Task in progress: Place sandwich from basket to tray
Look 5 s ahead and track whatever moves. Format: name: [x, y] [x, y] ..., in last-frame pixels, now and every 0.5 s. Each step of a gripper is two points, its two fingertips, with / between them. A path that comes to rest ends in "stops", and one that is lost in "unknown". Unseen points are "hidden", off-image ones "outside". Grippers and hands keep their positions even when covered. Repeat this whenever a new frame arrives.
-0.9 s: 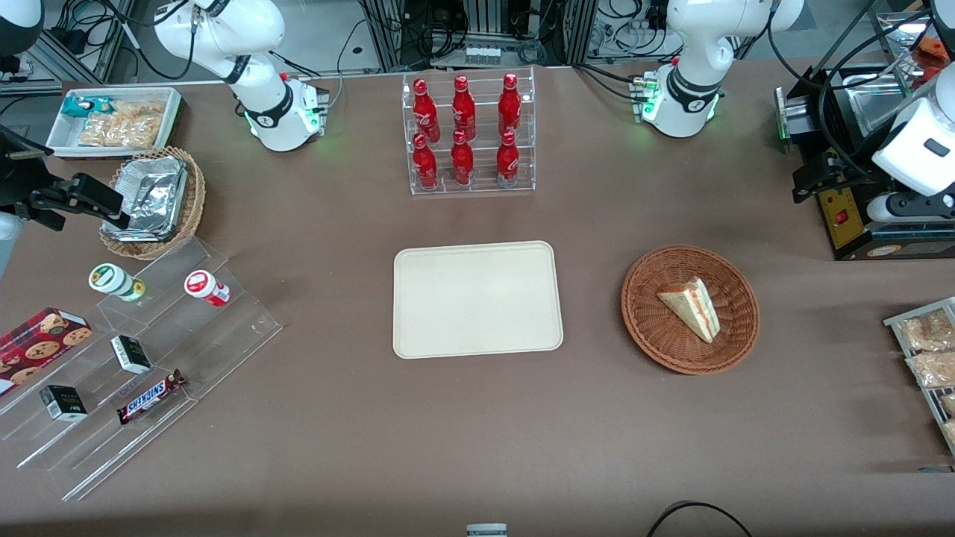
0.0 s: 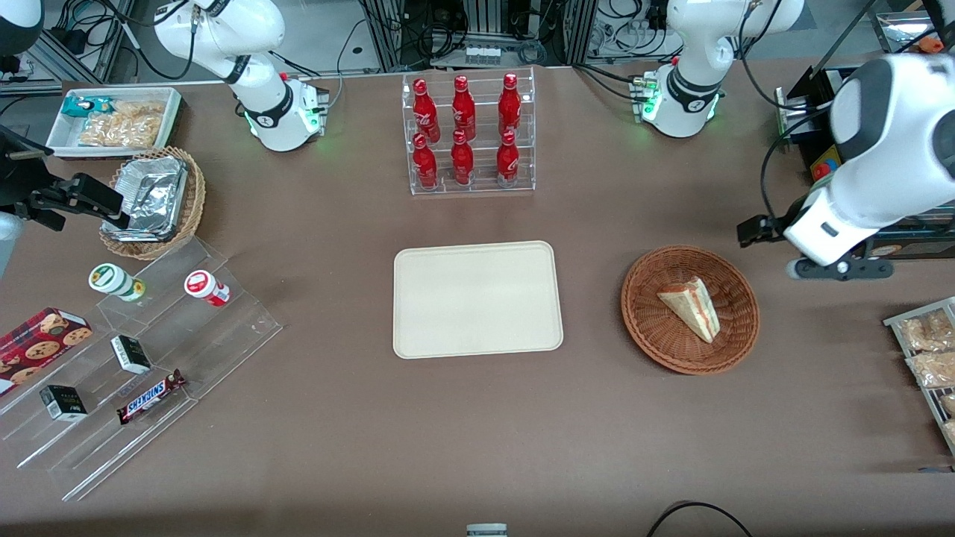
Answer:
triangular sandwich: [691, 307] [691, 307] [691, 307] [691, 307] [691, 307] [688, 307] [682, 306] [639, 312] [589, 319] [538, 326] [493, 311]
gripper: [745, 242]/[797, 241] [718, 266]/[764, 262] [698, 286]/[734, 266] [693, 303]/[717, 273] [684, 311]/[706, 281] [683, 310]/[697, 288] [681, 297]/[688, 292] [641, 301]/[648, 299] [581, 309]/[588, 308] [535, 308]/[542, 307] [489, 294]/[495, 293]

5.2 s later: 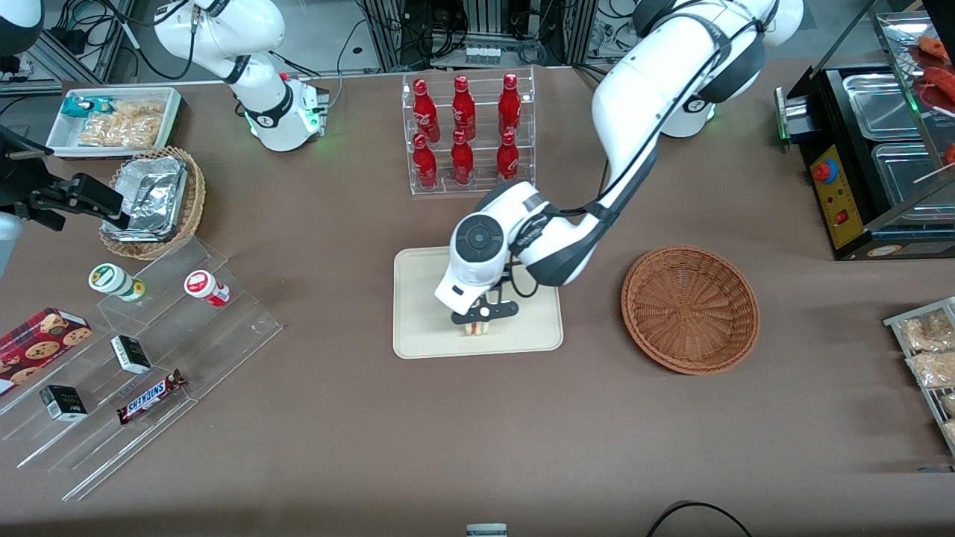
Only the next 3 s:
gripper: [473, 289]/[480, 288] [471, 289]/[477, 288] [452, 288]/[480, 282] [476, 300]/[519, 286] [575, 303]/[619, 283] [652, 285]/[701, 269] [710, 242]/[764, 233]

